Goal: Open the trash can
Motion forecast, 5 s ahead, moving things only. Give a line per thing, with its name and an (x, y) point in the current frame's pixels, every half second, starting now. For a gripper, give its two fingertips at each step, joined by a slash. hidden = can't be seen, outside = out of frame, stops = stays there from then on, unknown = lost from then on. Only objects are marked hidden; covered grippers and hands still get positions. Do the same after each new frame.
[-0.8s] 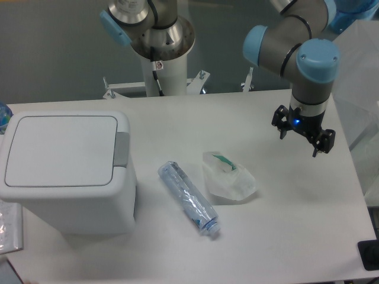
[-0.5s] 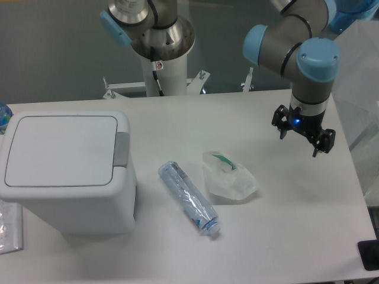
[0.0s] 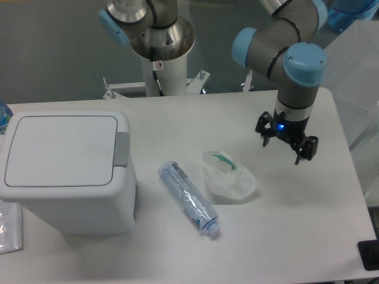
white trash can lid: (62, 151) (62, 151) (62, 151) (62, 151) (62, 151) (62, 151) (62, 151) (62, 151) (35, 137) (10, 127) (11, 127)
gripper: (297, 159)/(268, 142) (276, 167)/(240, 158) (238, 181)/(202, 168) (198, 170)/(160, 153) (162, 169)/(124, 149) (156, 171)/(119, 151) (160, 173)/(123, 153) (161, 174)/(123, 154) (162, 175)/(125, 156) (168, 175)/(130, 156) (203, 171)/(164, 154)

